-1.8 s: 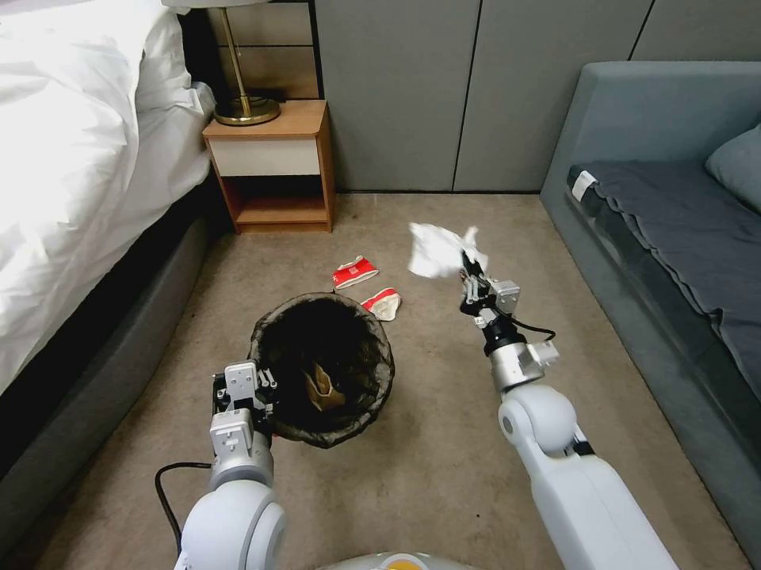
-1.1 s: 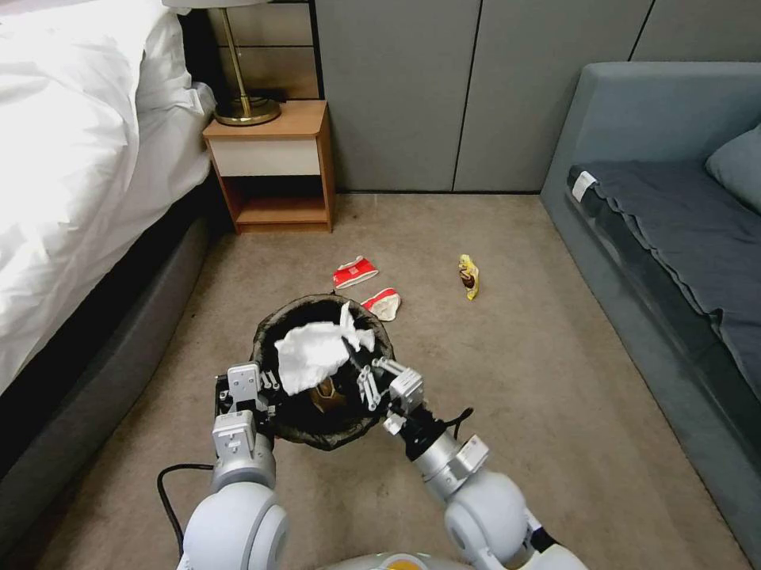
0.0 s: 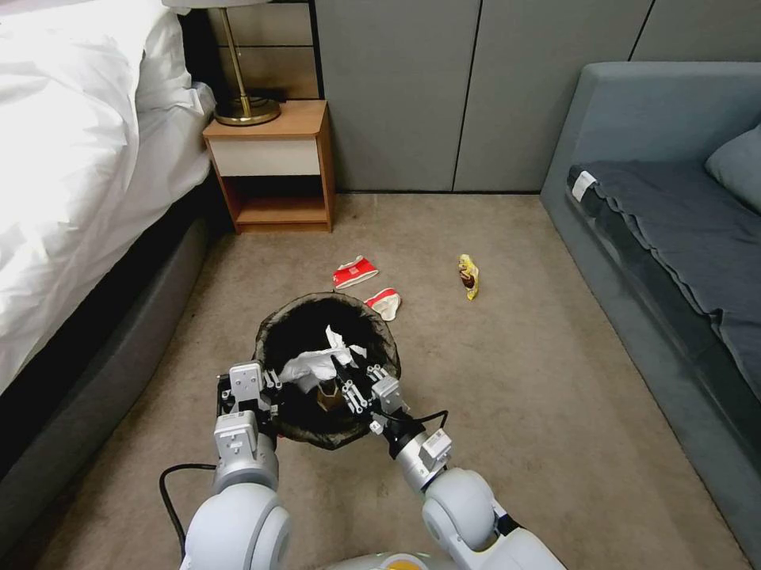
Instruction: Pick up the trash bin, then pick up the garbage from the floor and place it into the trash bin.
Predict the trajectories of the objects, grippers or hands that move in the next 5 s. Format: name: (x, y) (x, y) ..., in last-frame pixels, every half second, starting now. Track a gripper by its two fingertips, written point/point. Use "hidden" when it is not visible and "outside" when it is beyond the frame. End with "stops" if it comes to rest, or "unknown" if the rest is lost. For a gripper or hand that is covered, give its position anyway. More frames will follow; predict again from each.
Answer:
black lined trash bin: (327, 370) (329, 372) (328, 370) (325, 371) (322, 370) (320, 366) (317, 362) (317, 361) (317, 361) (316, 357) (314, 354)
crumpled white tissue: (317, 365) (325, 385) (327, 382) (325, 383) (322, 382) (320, 379) (317, 376) (317, 375) (317, 374) (316, 371) (314, 367)
small red wrapper: hidden hidden hidden hidden hidden hidden (374, 405) (385, 404) (396, 404) stops
robot's left gripper: (259, 352)/(259, 352) (260, 353)/(260, 353) (260, 352)/(260, 352) (259, 353)/(259, 353) (256, 353)/(256, 353) (252, 349)/(252, 349) (248, 345)/(248, 345) (250, 346)/(250, 346) (249, 345)/(249, 345) (247, 343)/(247, 343) (245, 340)/(245, 340)
robot's right gripper: (347, 352)/(334, 360) (364, 347)/(325, 371) (371, 346)/(326, 374) (381, 327)/(332, 354) (507, 282)/(444, 294) (546, 308)/(484, 312) (538, 307)/(477, 312) (536, 305)/(475, 311) (531, 304)/(470, 309) (525, 304)/(465, 311) (478, 315)/(433, 330)

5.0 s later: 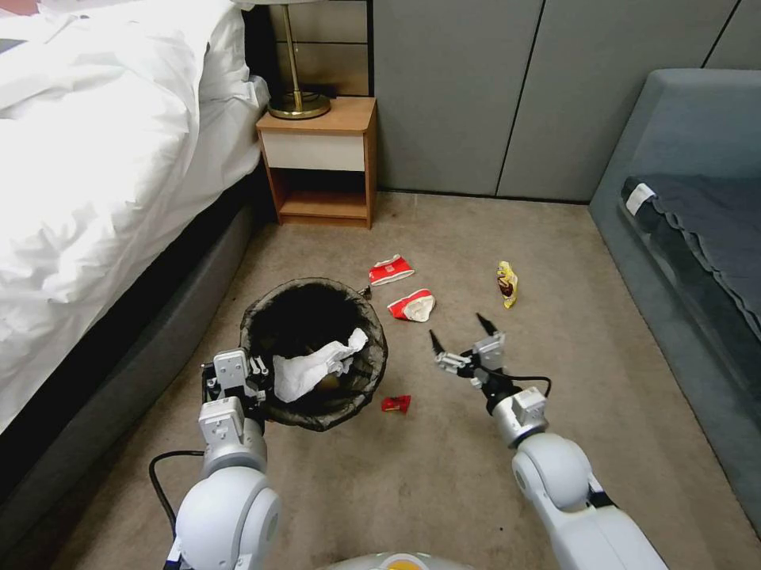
black lined trash bin: (314, 354) (316, 355) (319, 361) (320, 365) (319, 367) stops
crumpled white tissue: (314, 367) (317, 368) (319, 374) (320, 379) stops
small red wrapper: (396, 404) (396, 404) (396, 404) (396, 404) (396, 404) (396, 404) (396, 404) (396, 404) (398, 402) (404, 385) (412, 358)
robot's left gripper: (245, 340)/(245, 340) (247, 341)/(247, 341) (250, 346)/(250, 346) (251, 350)/(252, 350) stops
robot's right gripper: (478, 315)/(433, 330) (444, 358)/(416, 392) (412, 398)/(392, 438) (407, 402)/(388, 441) (415, 389)/(394, 423) (412, 374)/(389, 404) (410, 384)/(387, 414) (411, 384)/(389, 414) (409, 382)/(391, 405) (400, 398)/(395, 404) (401, 403)/(401, 403)

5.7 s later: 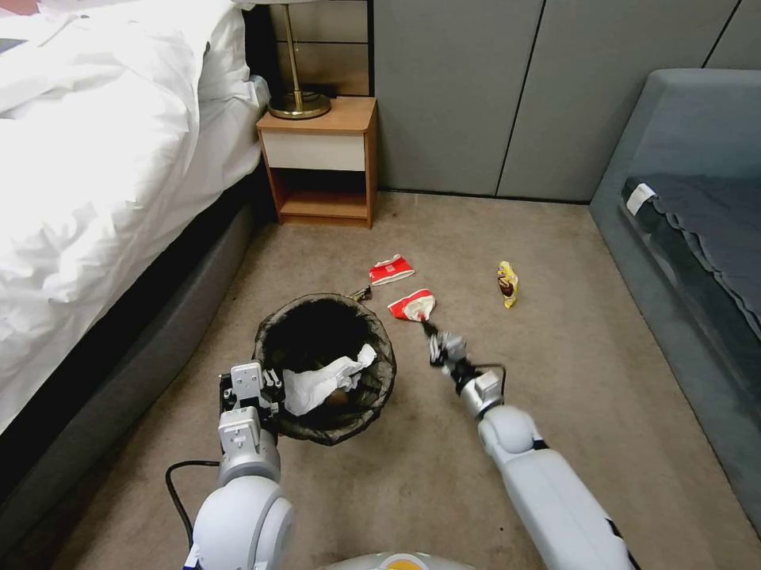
small red wrapper: (423, 319) (359, 331) (323, 360) (322, 365) hidden hidden hidden (352, 398) stops
robot's right gripper: (424, 308)/(424, 308) (382, 287)/(382, 287) (317, 376)/(317, 376) (325, 367)/(325, 367) (335, 352)/(319, 365) (350, 338)/(306, 375) (407, 289)/(349, 319) (551, 308)/(484, 310) (571, 330)/(504, 326) (579, 329)/(511, 325) (576, 323)/(508, 319)

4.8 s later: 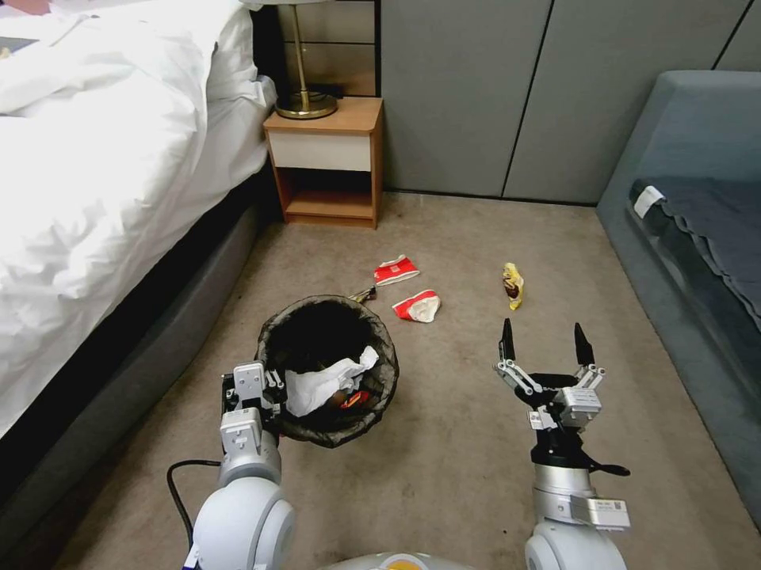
black lined trash bin: (327, 370) (327, 369) (327, 369) (328, 367) (328, 367) (328, 368) (328, 367) (328, 366) (325, 362) (317, 354) (318, 352)
crumpled white tissue: (327, 382) (327, 381) (327, 381) (327, 379) (327, 379) (327, 380) (327, 379) (327, 378) (324, 373) (317, 366) (317, 364)
small red wrapper: (354, 399) (353, 398) (352, 396) (354, 394) (354, 394) (354, 395) (354, 394) (354, 393) (352, 388) (345, 381) (347, 379)
clear plastic bottle with green label: hidden hidden (388, 336) (388, 336) (387, 338) (386, 346) (385, 385) (384, 424) stops
robot's left gripper: (260, 353)/(261, 353) (260, 352)/(260, 352) (261, 351)/(261, 351) (260, 350)/(260, 349) (260, 349)/(260, 349) (260, 350)/(260, 350) (259, 348)/(259, 348) (260, 350)/(260, 350) (259, 347)/(259, 347) (247, 338)/(247, 338) (245, 338)/(245, 337)
robot's right gripper: (576, 326)/(509, 322) (574, 319)/(507, 316) (571, 315)/(504, 312) (567, 313)/(501, 311) (567, 310)/(500, 307) (571, 308)/(503, 304) (571, 305)/(504, 301) (569, 302)/(500, 301) (572, 297)/(502, 299) (577, 274)/(513, 272) (508, 311)/(461, 311)

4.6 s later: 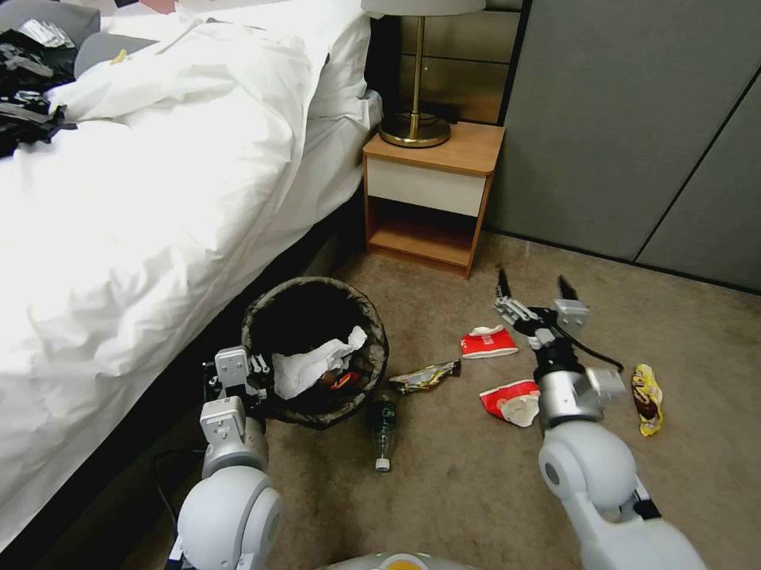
black lined trash bin: (315, 353) (318, 352) (321, 352) (323, 355) (323, 358) (322, 359) (321, 359) (322, 359) (325, 363) (329, 367) (333, 371)
crumpled white tissue: (315, 365) (318, 364) (320, 364) (322, 367) (321, 368) (320, 369) (319, 369) (319, 370) (323, 375) (327, 379) (330, 383)
small red wrapper: (344, 380) (348, 379) (351, 379) (352, 383) (351, 385) (350, 386) (349, 386) (349, 387) (353, 391) (356, 395) (360, 398)
clear plastic bottle with green label: (384, 429) (384, 429) (384, 429) (384, 429) (385, 429) (391, 426) (406, 420) (415, 410) (405, 380) (396, 351) (385, 329)
robot's left gripper: (246, 337)/(246, 337) (246, 337)/(246, 337) (253, 338)/(253, 338) (254, 341)/(255, 341) (254, 344)/(254, 344) (253, 345)/(253, 345) (253, 344)/(254, 344) (252, 343)/(252, 343) (257, 348)/(258, 348) (265, 353)/(265, 353) (267, 353)/(267, 353)
robot's right gripper: (569, 275)/(509, 270) (486, 333)/(442, 333) (436, 398)/(395, 406) (401, 409)/(361, 418) (401, 404)/(363, 412) (409, 411)/(380, 416) (402, 413)/(389, 415) (424, 381)/(415, 381) (474, 242)/(464, 241) (419, 221)/(406, 224) (380, 297)/(368, 301)

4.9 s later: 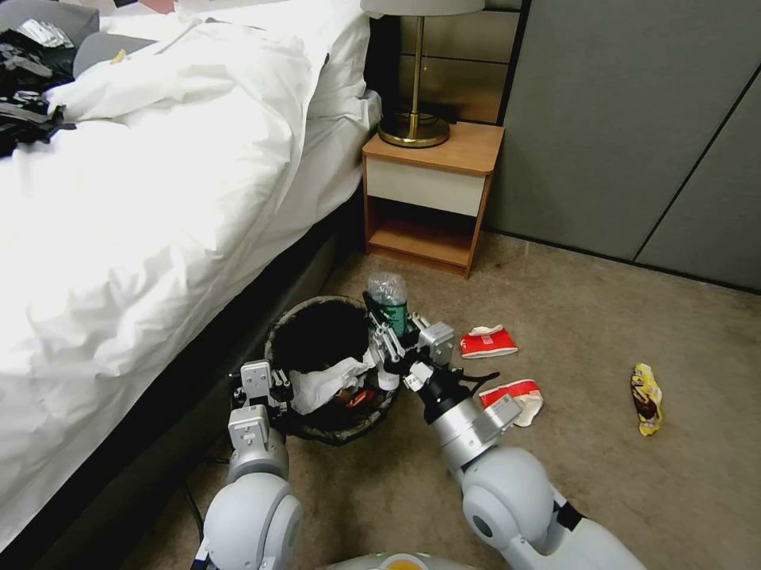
clear plastic bottle with green label: (388, 328) (375, 336) (351, 348) (347, 356) (351, 368) (354, 376) stops
robot's right gripper: (381, 291)/(369, 296) (369, 302)/(357, 306) (344, 318)/(333, 322) (350, 325)/(322, 337) (363, 323)/(313, 346) (381, 291)/(325, 318) (545, 256)/(471, 268) (604, 320)/(530, 315) (607, 326)/(534, 321) (604, 320)/(531, 315) (599, 315)/(526, 311)

